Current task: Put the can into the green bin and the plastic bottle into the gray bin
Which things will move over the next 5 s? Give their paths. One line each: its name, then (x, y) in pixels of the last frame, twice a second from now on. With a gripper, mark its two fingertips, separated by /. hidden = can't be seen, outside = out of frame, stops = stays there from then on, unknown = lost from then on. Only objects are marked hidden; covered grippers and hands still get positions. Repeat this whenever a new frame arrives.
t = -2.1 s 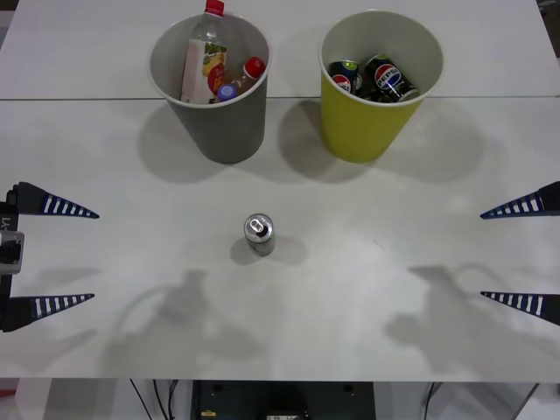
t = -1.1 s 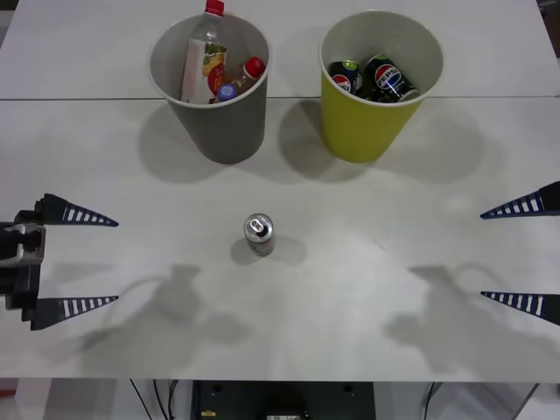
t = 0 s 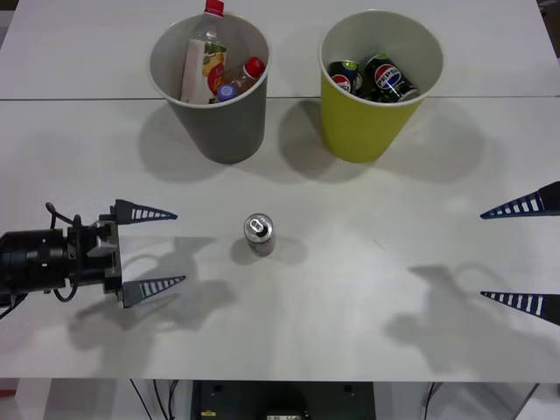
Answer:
black Pepsi can: (260, 234) (260, 234) (260, 234) (260, 234) (260, 234) (259, 234) (249, 229) (238, 224) (238, 208) (246, 184) (281, 116)
robot's left gripper: (183, 276)/(174, 221) (215, 275)/(204, 221) (241, 265)/(227, 214) (263, 261)/(248, 210) (282, 256)/(266, 207) (281, 248)/(271, 217) (275, 235)/(274, 231) (257, 225)/(256, 221) (249, 211)/(248, 208) (259, 184)/(258, 181) (296, 112)/(294, 109)

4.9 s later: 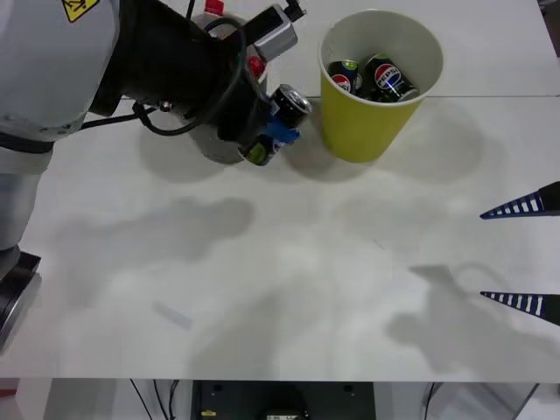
black Pepsi can: (276, 125) (318, 56) (363, 24) (385, 20) (379, 67) (368, 74) stops
robot's left gripper: (290, 125)/(288, 121) (334, 49)/(332, 46) (388, 5)/(384, 3) (405, 3)/(401, 1) (422, 18)/outside (396, 18)/outside (302, 24)/outside (219, 48)/(190, 8) (164, 105)/(138, 53) (140, 199)/(127, 130) (125, 260)/(125, 188)

